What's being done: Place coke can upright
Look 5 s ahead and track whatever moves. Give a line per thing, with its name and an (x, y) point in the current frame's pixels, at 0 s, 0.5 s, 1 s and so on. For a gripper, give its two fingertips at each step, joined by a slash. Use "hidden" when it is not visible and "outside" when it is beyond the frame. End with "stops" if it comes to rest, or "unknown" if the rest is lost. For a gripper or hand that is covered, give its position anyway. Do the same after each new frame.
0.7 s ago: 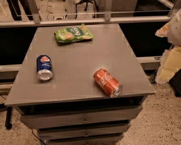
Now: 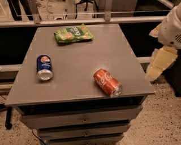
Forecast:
red Coca-Cola can: (108, 83) (108, 83) (108, 83) (108, 83) (108, 83) (108, 83) (108, 83) (108, 82) (110, 73) (111, 63) (112, 56)
robot gripper: (148, 78)/(150, 34) (131, 76)/(140, 38) (113, 75)/(129, 42) (100, 75)/(121, 47) (94, 79)/(118, 54) (89, 83)/(114, 60) (91, 84)/(111, 68) (95, 82)/(110, 72) (98, 72)/(111, 63) (100, 61)/(111, 53) (102, 53)/(112, 46)

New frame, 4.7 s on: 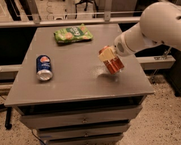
red Coca-Cola can: (111, 60) (112, 53) (114, 47) (112, 43) (105, 44) (97, 46) (94, 50) (93, 54) (93, 56) (95, 56) (95, 56)
robot gripper: (100, 58)/(111, 50) (103, 51)/(113, 43) (107, 44)/(115, 37) (106, 40)/(114, 33) (99, 42)/(106, 34) (91, 45)/(99, 35) (87, 50)/(95, 39) (86, 54)/(93, 43) (88, 59)/(98, 45) (91, 64)/(105, 46) (104, 75)/(121, 47)

